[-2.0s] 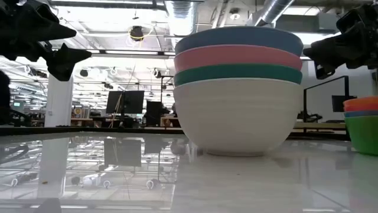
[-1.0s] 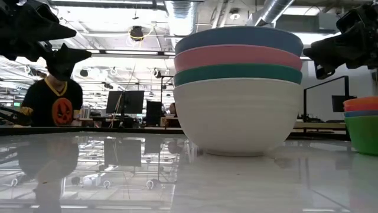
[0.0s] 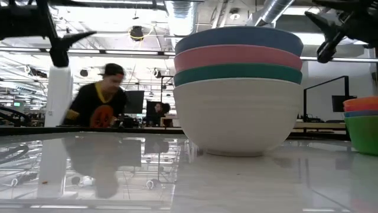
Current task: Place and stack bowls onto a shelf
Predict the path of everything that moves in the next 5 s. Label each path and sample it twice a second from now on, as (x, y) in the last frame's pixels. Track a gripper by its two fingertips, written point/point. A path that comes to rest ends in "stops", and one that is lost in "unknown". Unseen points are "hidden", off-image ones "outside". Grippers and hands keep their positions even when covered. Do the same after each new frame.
orange plastic bowl: (366, 109) (366, 109) (366, 109) (366, 109) (366, 109) (366, 109) (366, 109) (366, 109) (369, 109) (368, 106) (366, 92)
pink plastic bowl: (366, 115) (366, 115) (366, 115) (366, 115) (366, 115) (366, 115) (366, 115) (366, 115) (369, 115) (368, 112) (366, 98)
blue plastic bowl: (367, 122) (367, 122) (367, 122) (367, 122) (367, 122) (367, 122) (367, 122) (367, 122) (369, 122) (368, 118) (366, 105)
green plastic bowl: (367, 135) (367, 135) (367, 135) (367, 135) (367, 135) (367, 135) (367, 135) (367, 135) (370, 135) (369, 131) (366, 118)
robot's left gripper: (94, 30)/(88, 7) outside outside outside outside outside stops
robot's right gripper: outside/(304, 11) outside (366, 27)/(363, 36) (367, 34)/(358, 46) (376, 66)/(359, 71) outside/(365, 104) outside/(371, 108) (376, 107)/(370, 108) (376, 107)/(371, 108) (375, 106)/(375, 106) (365, 80)/(365, 80)

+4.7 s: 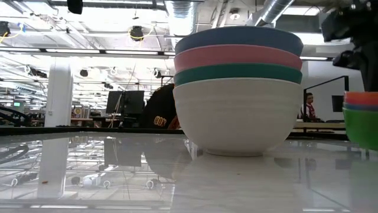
orange plastic bowl: (367, 104) (366, 84) (341, 57) (282, 65) (291, 91) (301, 106) (305, 110) (308, 112) (308, 114) stops
pink plastic bowl: (367, 109) (366, 91) (374, 112) stops
blue plastic bowl: (367, 117) (366, 98) (374, 119) stops
green plastic bowl: (367, 129) (366, 110) (375, 130) stops
robot's right gripper: (369, 92)/(369, 92) (367, 75)/(367, 75) (320, 62)/(320, 62) (296, 71)/(296, 71) (286, 76)/(286, 76) (300, 100)/(300, 100) (300, 102)/(300, 102) (293, 100)/(294, 99) (284, 63)/(284, 65) (353, 39)/(351, 49) outside

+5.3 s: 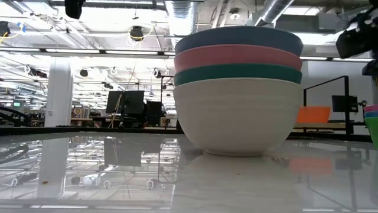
pink plastic bowl: (373, 112) (373, 112) hidden (375, 105) (374, 109) (374, 111) (373, 96) (369, 76) (359, 74) (311, 52) (297, 62)
blue plastic bowl: (373, 119) (373, 119) hidden (376, 112) (375, 115) (374, 118) (373, 104) (369, 86) (370, 112) (372, 120) (372, 120)
green plastic bowl: (374, 130) (374, 130) hidden (376, 125) (375, 127) (375, 130) (374, 118) (370, 101) (370, 127) (372, 134) (373, 134)
robot's right gripper: outside outside outside outside outside outside outside outside outside (322, 51)/(322, 51) (312, 53)/(312, 53)

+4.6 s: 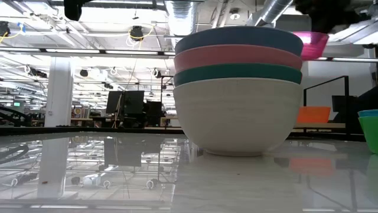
pink plastic bowl: (300, 46) (297, 66) (305, 93) (301, 97) (301, 98) (304, 100) (308, 103) (309, 105) (308, 106) (308, 109) (308, 111)
robot's right gripper: (316, 44)/(316, 44) (306, 59)/(306, 59) (305, 82)/(305, 82) (303, 87)/(303, 87) (303, 88)/(303, 88) (301, 87)/(302, 87) (309, 83)/(309, 83) (306, 85)/(306, 85) (308, 95)/(308, 95) (307, 95)/(307, 95) (296, 82)/(296, 82)

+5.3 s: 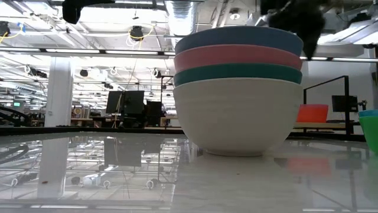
blue plastic bowl: (372, 120) (372, 120) (372, 120) (372, 112) (371, 99) (371, 86) (364, 75) (349, 67) (322, 63) (294, 80) (291, 89)
green plastic bowl: (373, 134) (373, 134) (373, 134) (372, 126) (372, 113) (371, 101) (365, 115) (356, 127) (341, 134) (346, 131) (347, 133)
robot's right gripper: (312, 59)/(312, 61) (377, 83)/(370, 92) outside outside outside outside outside (372, 81)/(372, 81) (317, 58)/(317, 58) (293, 71)/(293, 71) (302, 80)/(302, 80)

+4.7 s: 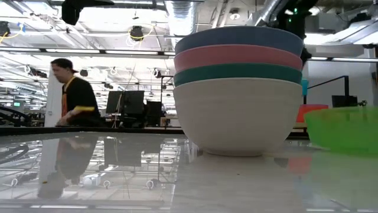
blue plastic bowl: (287, 88) (294, 89) (296, 93) (298, 97) (301, 103) (302, 106) stops
robot's right gripper: (297, 79)/(297, 79) (303, 81)/(303, 81) (306, 86)/(306, 86) (302, 86)/(305, 86) (303, 84)/(303, 84) (287, 85)/(287, 85) (292, 92)/(292, 92) (287, 91)/(287, 91) (285, 92)/(286, 92) (283, 91)/(283, 91) (285, 88)/(285, 88)

